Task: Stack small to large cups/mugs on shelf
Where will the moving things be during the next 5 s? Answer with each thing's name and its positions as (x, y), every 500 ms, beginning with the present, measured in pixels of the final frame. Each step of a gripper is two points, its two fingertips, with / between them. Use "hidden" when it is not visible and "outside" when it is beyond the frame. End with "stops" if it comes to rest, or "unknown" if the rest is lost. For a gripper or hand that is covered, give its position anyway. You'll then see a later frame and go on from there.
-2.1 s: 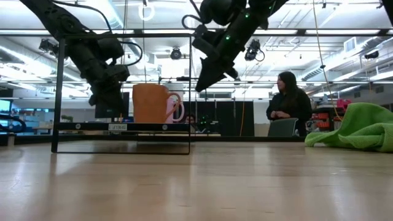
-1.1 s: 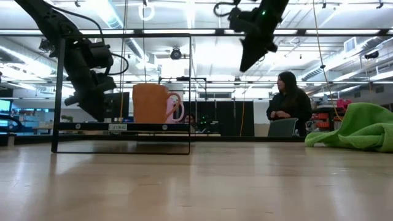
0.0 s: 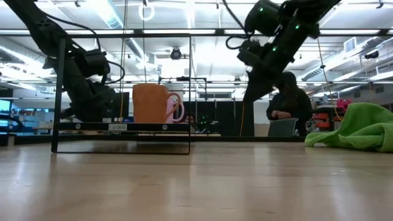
black metal shelf rack: (130, 95) (130, 95) (130, 95) (130, 95) (130, 95) (130, 94) (128, 93) (132, 91) (133, 88) (135, 85) (139, 82)
orange mug: (153, 104) (153, 104) (153, 104) (153, 104) (153, 104) (153, 104) (154, 103) (158, 102) (160, 101) (163, 99) (168, 97)
small pink mug: (165, 109) (165, 109) (165, 109) (165, 109) (165, 109) (166, 109) (167, 109) (171, 108) (173, 107) (176, 106) (178, 106)
robot's left gripper: (101, 131)/(102, 131) (105, 135)/(106, 135) (110, 136)/(111, 136) (114, 136)/(115, 135) (117, 134)/(118, 134) (118, 134)/(118, 134) (119, 134)/(119, 134) (121, 134)/(121, 134) (122, 134)/(122, 133) stops
robot's right gripper: (244, 104)/(244, 104) (216, 120)/(216, 120) (202, 126)/(202, 126) (199, 134)/(200, 134) (196, 130)/(196, 130) (194, 130)/(195, 130) (196, 132)/(196, 132) (202, 131)/(202, 131) (206, 134)/(206, 134) (210, 136)/(210, 136) (216, 139)/(216, 139)

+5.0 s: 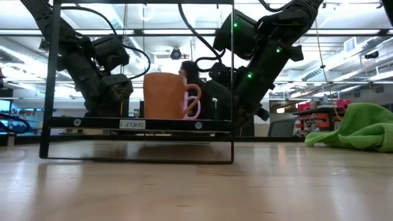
black metal shelf rack: (139, 82) (147, 81) (153, 80) stops
orange mug: (168, 97) (173, 96) (176, 96) stops
small pink mug: (178, 106) (183, 105) stops
robot's left gripper: (124, 132)/(124, 132) (127, 129)/(128, 128) (128, 128)/(128, 127) (128, 128)/(128, 127) (129, 123)/(129, 122) (123, 124)/(123, 124) (114, 129)/(114, 129) stops
robot's right gripper: (216, 139)/(216, 139) (225, 126)/(225, 126) (231, 125)/(231, 125) (232, 125)/(232, 125) (233, 110)/(233, 110) (247, 63)/(247, 63) outside/(288, 0) outside outside outside outside

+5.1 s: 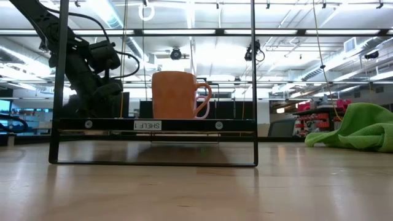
large yellow mug: hidden hidden hidden hidden hidden hidden hidden hidden (364, 33) (299, 24) (264, 19)
robot's right gripper: outside outside outside outside outside outside outside outside (384, 14)/(385, 14) (291, 13)/(291, 14) outside/(238, 1)

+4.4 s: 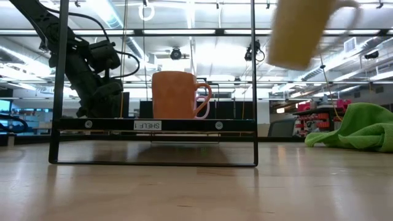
large yellow mug: (306, 25) (271, 20) (236, 15) (220, 25) (212, 43) (204, 54) (204, 66) (203, 71) stops
robot's right gripper: (309, 19)/(310, 20) (246, 1)/(246, 2) outside (215, 13)/(214, 13) (202, 30)/(202, 31) (195, 41)/(195, 41) (196, 52)/(196, 53) (196, 57)/(195, 58) (196, 56)/(195, 58) (195, 55)/(194, 57) (193, 58)/(192, 60)

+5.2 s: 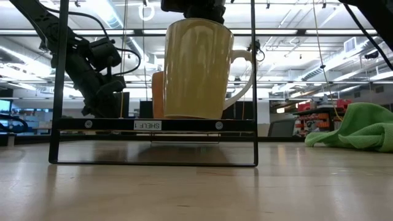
large yellow mug: (201, 69) (199, 71) (198, 71) (198, 71) (198, 71) (196, 71) (189, 71) (182, 71) stops
robot's left gripper: (118, 127)/(119, 126) (118, 127)/(119, 126) (118, 127)/(119, 127) (118, 127)/(119, 127) (118, 127)/(119, 127) (116, 127)/(116, 127) (118, 126)/(118, 126) (119, 126)/(119, 126) (119, 126)/(119, 126) (125, 90)/(125, 90) (104, 45)/(104, 44)
robot's right gripper: (193, 58)/(191, 60) (190, 56)/(188, 60) (193, 40)/(191, 46) (251, 3)/(252, 7) (310, 36)/(311, 37) (280, 85)/(280, 85) (254, 75)/(254, 75) (234, 76)/(234, 76) (229, 71)/(229, 71) (236, 66)/(236, 66) (240, 47)/(240, 47)

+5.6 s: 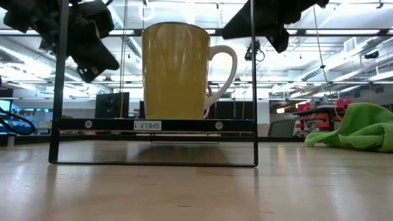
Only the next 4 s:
large yellow mug: (181, 71) (178, 71) (175, 71) (172, 71) (169, 71) stops
robot's left gripper: (116, 66)/(115, 64) (127, 61)/(127, 59) (132, 66)/(132, 65) (131, 63)/(130, 62) (127, 60)/(126, 60) (124, 58)/(124, 57) (123, 64)/(123, 63) (124, 70)/(123, 68) (126, 73)/(126, 72)
robot's right gripper: (224, 38)/(224, 38) (215, 48)/(215, 48) (209, 50)/(209, 50) (205, 50)/(205, 50) (202, 51)/(202, 51) (200, 53)/(200, 53) (202, 55)/(202, 55) (208, 53)/(208, 53) (204, 52)/(204, 52)

